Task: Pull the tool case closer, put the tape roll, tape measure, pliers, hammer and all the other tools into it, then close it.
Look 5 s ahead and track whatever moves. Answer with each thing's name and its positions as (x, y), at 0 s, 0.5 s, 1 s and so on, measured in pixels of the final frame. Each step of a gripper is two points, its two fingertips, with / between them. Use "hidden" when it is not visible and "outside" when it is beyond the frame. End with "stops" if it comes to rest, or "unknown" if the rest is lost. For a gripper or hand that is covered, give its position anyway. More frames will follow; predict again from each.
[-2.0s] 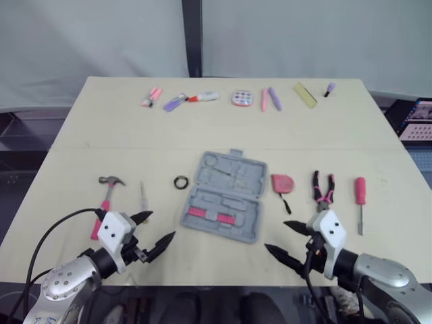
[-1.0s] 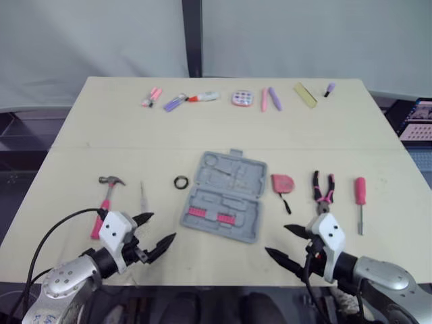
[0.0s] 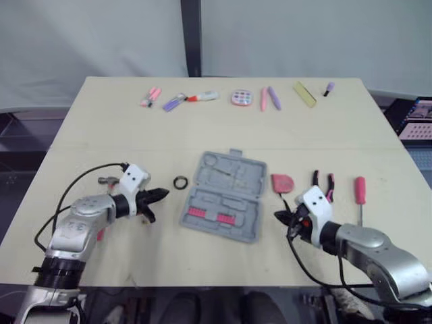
grey tool case: (225, 196) (225, 196) (225, 196) (225, 196) (226, 199) (227, 207) (228, 220) (229, 234) (229, 242) (229, 245) (229, 248)
left gripper: (167, 190)/(169, 192) (177, 186)/(179, 189) (187, 188)/(189, 191) (195, 184)/(197, 186) (198, 186)/(199, 188) (198, 195)/(199, 197) (197, 211)/(198, 213) (195, 227)/(197, 229) (194, 234)/(196, 236) (194, 237)/(195, 239) (194, 240)/(195, 242)
right gripper: (275, 212)/(273, 214) (273, 208)/(272, 210) (271, 207)/(270, 209) (267, 205)/(266, 207) (262, 203)/(261, 204) (260, 206)/(258, 207) (261, 217)/(260, 219) (263, 229)/(262, 231) (264, 236)/(263, 238) (264, 239)/(263, 241) (264, 242)/(263, 244)

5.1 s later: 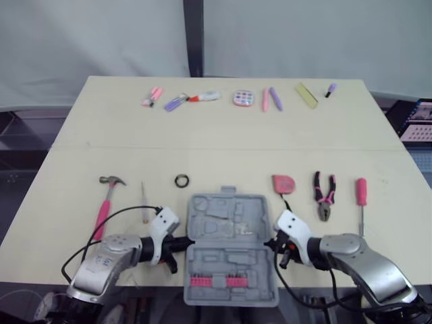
left gripper: (194, 241)/(195, 243) (194, 241)/(195, 243) (192, 240)/(193, 243) (177, 235)/(179, 238) (159, 223)/(163, 226) (153, 222)/(163, 233) (147, 221)/(163, 240) (147, 209)/(163, 234) (156, 185)/(164, 211) (165, 172)/(165, 198) (177, 179)/(170, 204)
right gripper: (264, 242)/(263, 244) (264, 243)/(263, 245) (266, 244)/(265, 246) (278, 242)/(276, 244) (287, 238)/(285, 242) (293, 232)/(285, 245) (299, 226)/(284, 248) (299, 223)/(281, 251) (291, 224)/(274, 252) (286, 224)/(267, 252) (283, 226)/(263, 253)

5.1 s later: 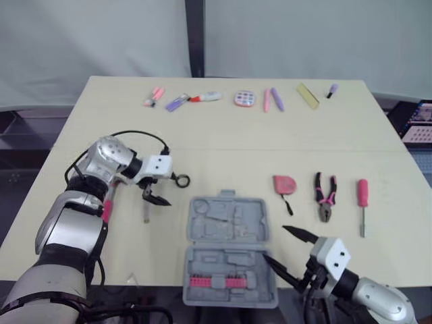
black tape roll: (182, 182) (182, 182) (182, 182) (182, 182) (182, 182) (183, 183) (183, 183) (178, 180) (174, 176) (191, 197) (200, 202)
left gripper: (180, 180)/(171, 205) (184, 175)/(177, 199) (188, 172)/(183, 194) (190, 174)/(184, 195) (190, 179)/(184, 200) (188, 185)/(184, 197) (185, 188)/(183, 191) (181, 186)/(178, 189) (177, 182)/(175, 186) (194, 203)/(192, 207) (203, 207)/(201, 211)
right gripper: (282, 226)/(262, 254) (280, 217)/(261, 246) (279, 210)/(260, 238) (280, 206)/(263, 235) (282, 208)/(265, 237) (283, 210)/(267, 239) (284, 212)/(267, 240) (285, 212)/(267, 239) (285, 217)/(267, 245) (288, 222)/(269, 250) (296, 227)/(277, 254)

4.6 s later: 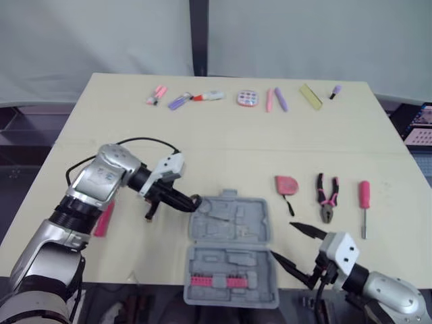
black tape roll: (194, 201) (201, 202) (202, 203) (202, 204) (202, 205) stops
left gripper: (197, 207)/(195, 211) (205, 207)/(203, 211) (205, 208)/(203, 212) (206, 208)/(204, 212) (205, 201)/(204, 210) (208, 193)/(208, 207) (213, 190)/(214, 203) (210, 192)/(212, 206) (207, 195)/(210, 210) (206, 198)/(209, 213) (205, 195)/(206, 210)
right gripper: (289, 223)/(270, 250) (298, 227)/(279, 255) (300, 229)/(280, 256) (301, 231)/(281, 258) (302, 229)/(280, 257) (302, 228)/(280, 256) stops

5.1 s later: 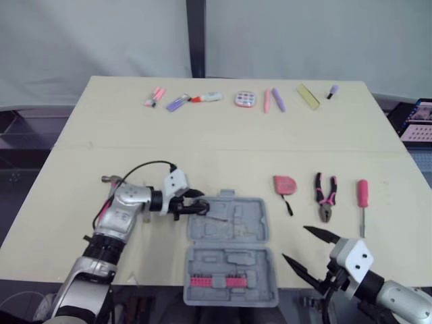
pink tape measure: (283, 184) (283, 184) (283, 184) (283, 184) (283, 184) (283, 184) (283, 184) (283, 184) (283, 184) (284, 194) (285, 203)
left gripper: (205, 194)/(206, 209) (192, 198)/(197, 213) (163, 226)/(173, 236) (152, 230)/(173, 249) (148, 234)/(167, 255) (159, 227)/(175, 253) (180, 213)/(191, 246) stops
right gripper: (303, 226)/(282, 253) (313, 211)/(292, 237) (301, 213)/(278, 236) (302, 230)/(279, 252) (310, 227)/(287, 249) (313, 217)/(288, 232) (306, 202)/(281, 207) (290, 194)/(271, 204) (286, 196)/(269, 202) (288, 205)/(276, 210) (290, 215)/(283, 218)

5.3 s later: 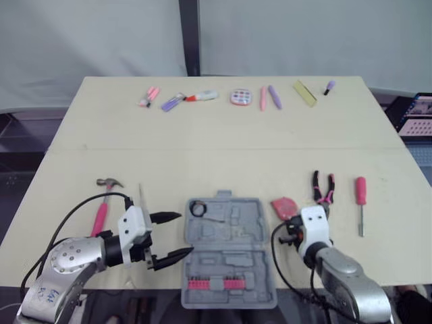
pink tape measure: (285, 209) (287, 228) (287, 239) (286, 243) (286, 244) (287, 244) (288, 245) stops
left gripper: (182, 215)/(194, 248) (183, 221)/(193, 256) (182, 227)/(191, 261) (183, 230)/(191, 265) (187, 225)/(195, 262) (189, 221)/(196, 260) (189, 223)/(194, 263) (188, 226)/(192, 268) stops
right gripper: (291, 221)/(288, 222) (292, 241)/(288, 242) (291, 254)/(286, 255) (290, 258)/(286, 259) (304, 257)/(281, 269) (321, 238)/(307, 265) (309, 231)/(305, 261) (290, 227)/(294, 259) (288, 228)/(291, 259) (287, 229)/(288, 259) (288, 231)/(289, 256)

